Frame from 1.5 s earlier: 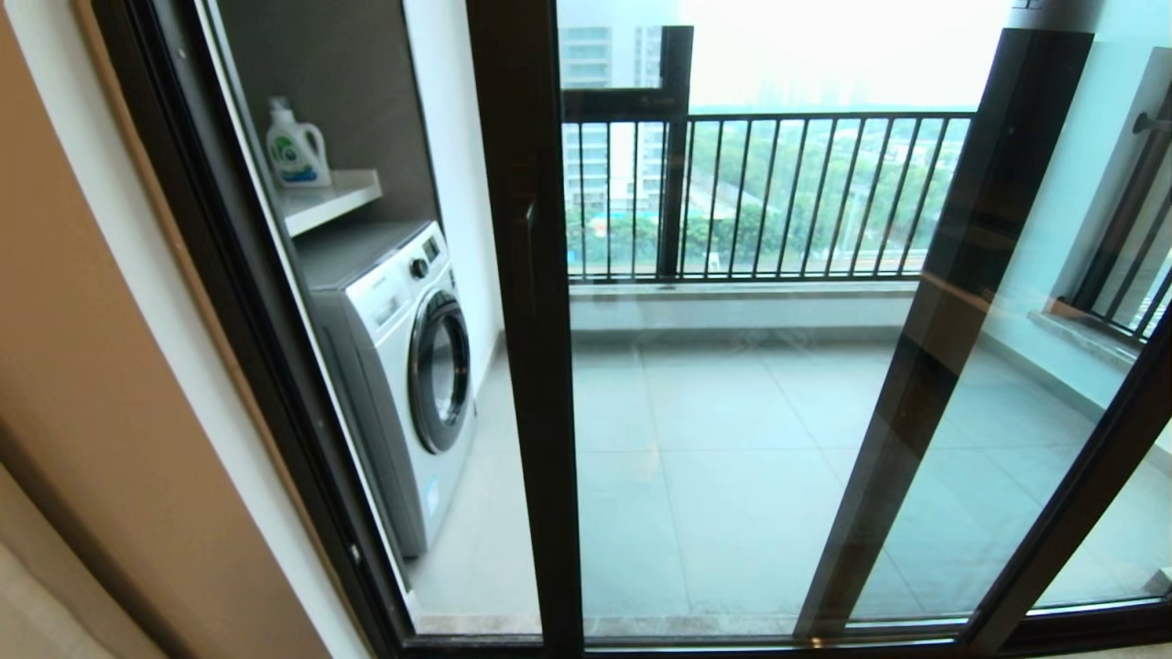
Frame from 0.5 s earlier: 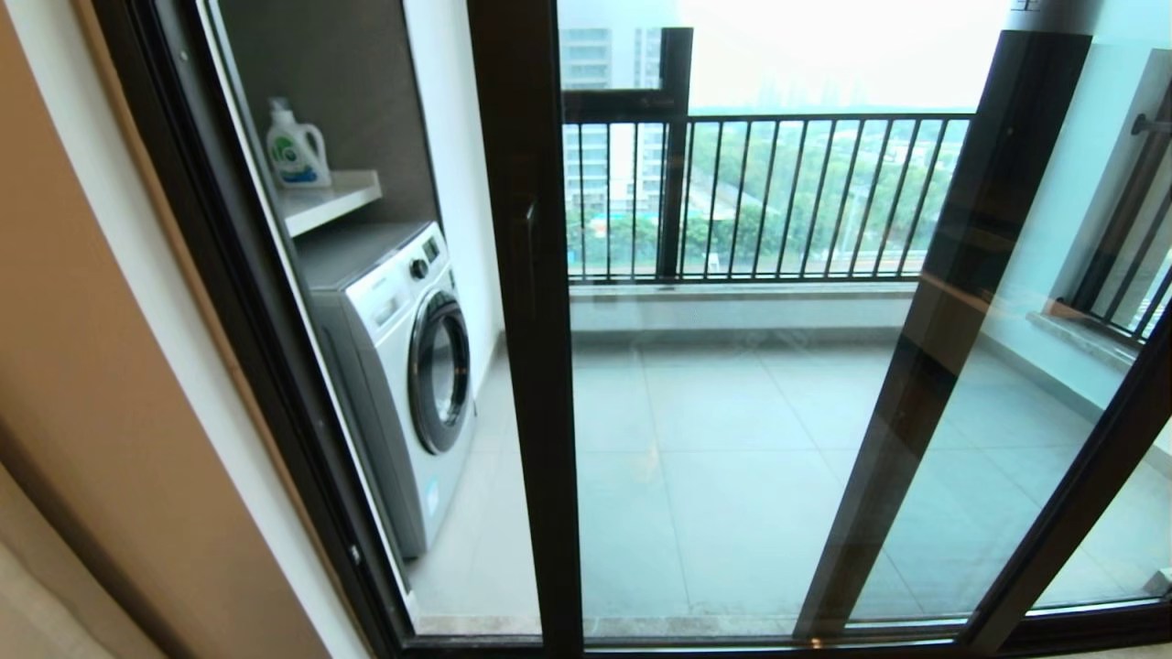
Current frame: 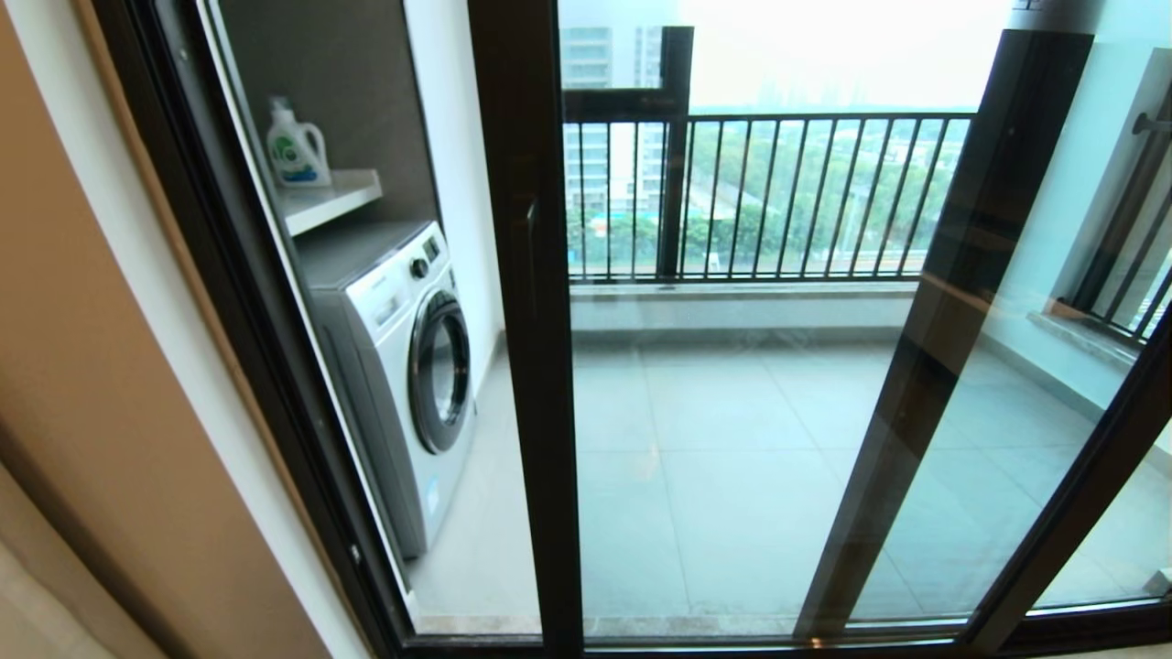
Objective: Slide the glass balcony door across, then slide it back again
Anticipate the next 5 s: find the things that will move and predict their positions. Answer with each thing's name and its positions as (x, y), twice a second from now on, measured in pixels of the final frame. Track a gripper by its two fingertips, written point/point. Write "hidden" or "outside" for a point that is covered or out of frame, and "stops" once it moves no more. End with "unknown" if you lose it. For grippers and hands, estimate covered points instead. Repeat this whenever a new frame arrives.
left gripper: outside outside outside outside outside (296, 211)/(303, 223) (478, 200)/(488, 208) (539, 218)/(555, 224) (542, 223)/(562, 226) (532, 224)/(553, 227) (521, 226)/(543, 228)

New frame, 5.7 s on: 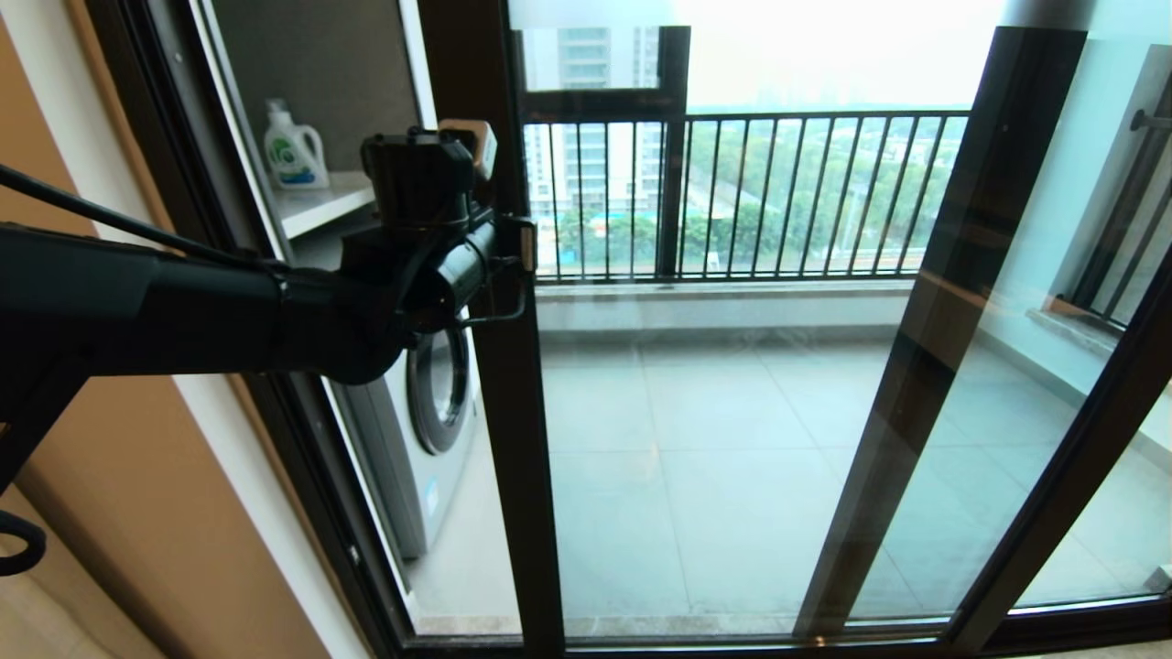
dark-framed sliding glass door: (795, 320) (754, 320) (712, 320) (684, 320) (656, 320) (637, 320) stops
left gripper: (485, 227)/(509, 229) (421, 223)/(444, 225) (355, 221)/(377, 225) (307, 224)/(329, 227) (258, 228)/(279, 232) (221, 232)/(242, 236) (216, 233)/(236, 237) (213, 234)/(234, 237) (209, 239)/(227, 243) (200, 254)/(215, 259) (175, 282)/(187, 287)

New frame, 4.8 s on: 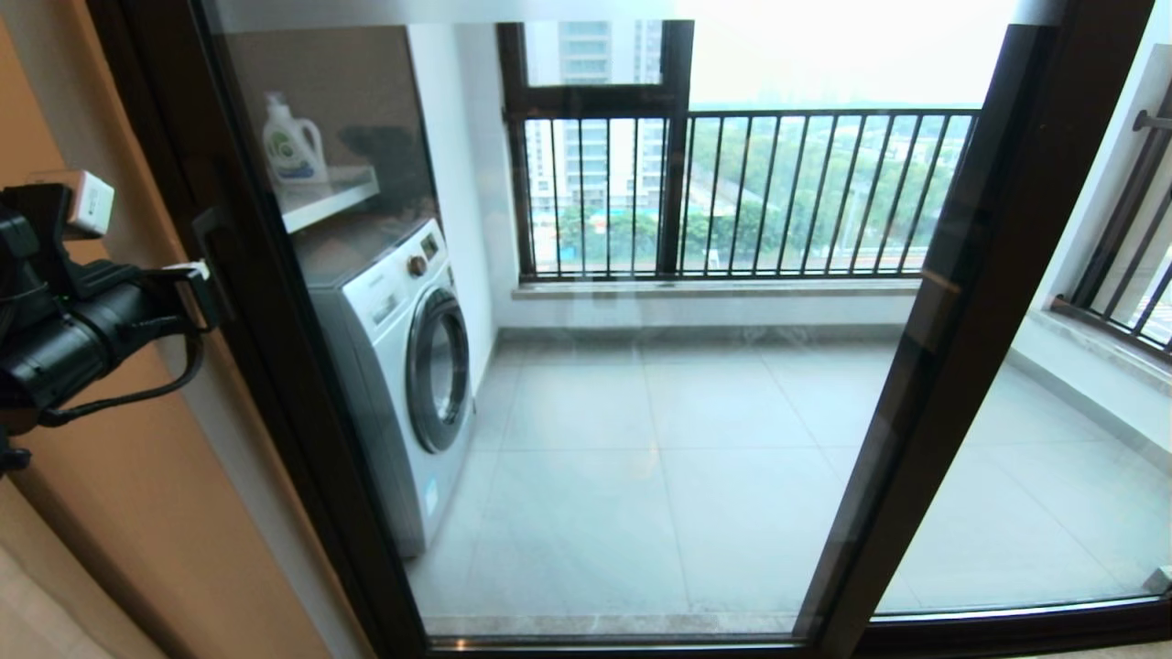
left gripper: (194, 264)/(207, 269) (160, 300)/(171, 305) (182, 298)/(194, 303) (201, 295)/(214, 300) (231, 286)/(244, 291) (275, 267)/(288, 273) (274, 244)/(286, 250) (245, 278)/(255, 284) (107, 356)/(115, 366) (6, 449)/(13, 459) outside

